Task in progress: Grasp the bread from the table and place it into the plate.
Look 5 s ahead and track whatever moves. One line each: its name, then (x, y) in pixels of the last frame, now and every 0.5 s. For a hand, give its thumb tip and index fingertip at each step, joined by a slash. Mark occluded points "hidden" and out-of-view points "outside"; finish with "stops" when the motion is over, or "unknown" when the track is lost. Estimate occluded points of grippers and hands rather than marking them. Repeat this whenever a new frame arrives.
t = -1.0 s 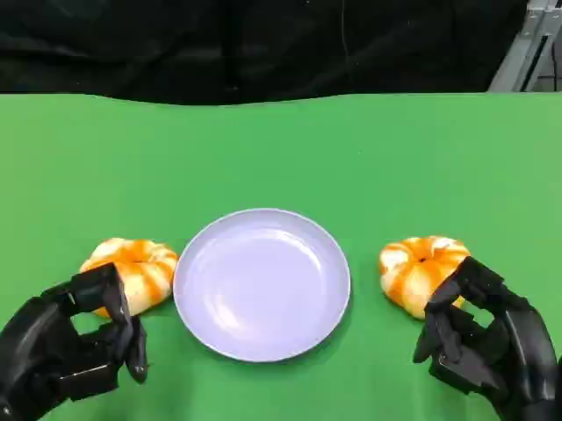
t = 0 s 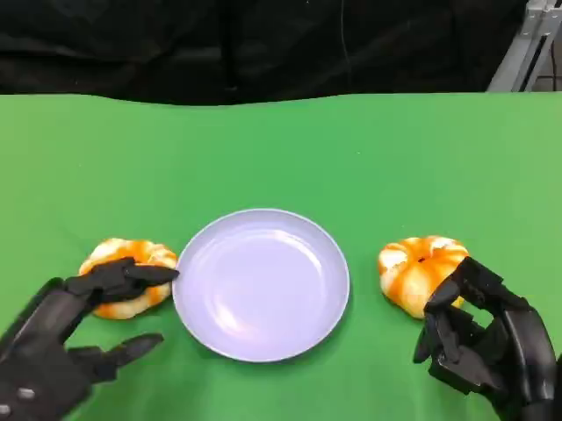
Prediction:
orange-striped bread roll: (129, 277) (129, 277) (129, 277) (132, 277) (137, 271) (151, 247) (166, 223) (197, 230) (240, 258) (266, 270) (266, 270)
left robot hand: (162, 338)/(177, 274) (144, 311)/(155, 219) (135, 318)/(152, 245) (138, 311)/(150, 254) (142, 297)/(156, 251) (149, 277)/(165, 227) (157, 257)/(174, 203) (184, 264)/(206, 212) (225, 288)/(253, 243) (241, 300)/(278, 243) (245, 281)/(272, 215)

